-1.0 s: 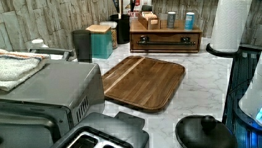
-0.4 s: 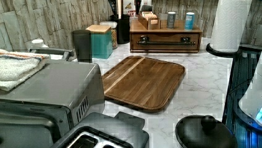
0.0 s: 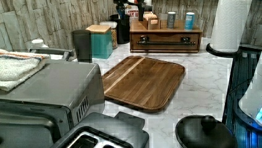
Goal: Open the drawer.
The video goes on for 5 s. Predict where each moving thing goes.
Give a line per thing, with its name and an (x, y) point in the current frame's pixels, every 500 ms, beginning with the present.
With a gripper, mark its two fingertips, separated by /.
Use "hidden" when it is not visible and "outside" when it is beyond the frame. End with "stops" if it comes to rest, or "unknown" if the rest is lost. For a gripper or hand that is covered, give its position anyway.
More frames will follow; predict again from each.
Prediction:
black robot gripper: (122, 20)/(141, 21) (133, 31)/(141, 27) (145, 36)/(147, 29) (153, 34)/(155, 28) (158, 34)/(160, 27) (160, 37)/(160, 28) (164, 45)/(162, 35) (163, 47)/(162, 38) (163, 52)/(163, 42) (164, 54)/(164, 45) (165, 54)/(165, 47)

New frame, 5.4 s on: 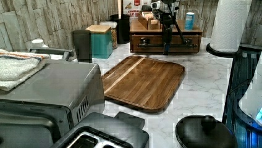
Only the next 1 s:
wooden drawer with black bar handle: (165, 43) (168, 47) (169, 50)
black robot gripper: (166, 55)/(165, 48) (168, 62)/(167, 55) (169, 67)/(168, 60)

